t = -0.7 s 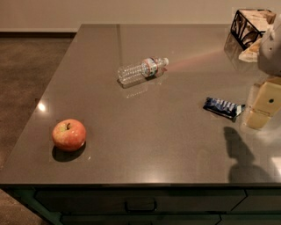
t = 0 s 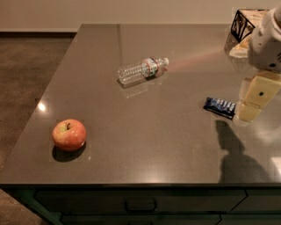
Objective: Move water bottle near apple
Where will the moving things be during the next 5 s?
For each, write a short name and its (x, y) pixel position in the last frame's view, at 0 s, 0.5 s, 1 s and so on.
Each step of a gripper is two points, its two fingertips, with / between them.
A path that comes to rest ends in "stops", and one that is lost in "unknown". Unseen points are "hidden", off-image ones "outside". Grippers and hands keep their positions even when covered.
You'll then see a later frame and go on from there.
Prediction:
clear plastic water bottle: (141, 70) (141, 70) (141, 70) (141, 70) (141, 70) (141, 70) (141, 70) (142, 71) (141, 71) (138, 73) (131, 87)
robot gripper: (240, 123)/(230, 54) (217, 109)/(205, 48) (195, 94)/(181, 41) (183, 88)/(167, 41) (173, 86)/(157, 44) (164, 85)/(147, 46) (158, 85)/(142, 52) (153, 83)/(142, 60) (150, 79)/(142, 63) (147, 80)/(139, 65) (142, 93)/(133, 77)

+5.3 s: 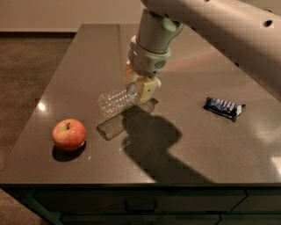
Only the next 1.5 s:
clear plastic water bottle: (127, 98) (119, 107) (114, 110) (110, 112)
robot gripper: (139, 104)/(129, 87) (131, 113)/(120, 96) (125, 117)/(114, 99) (122, 118)/(110, 101)

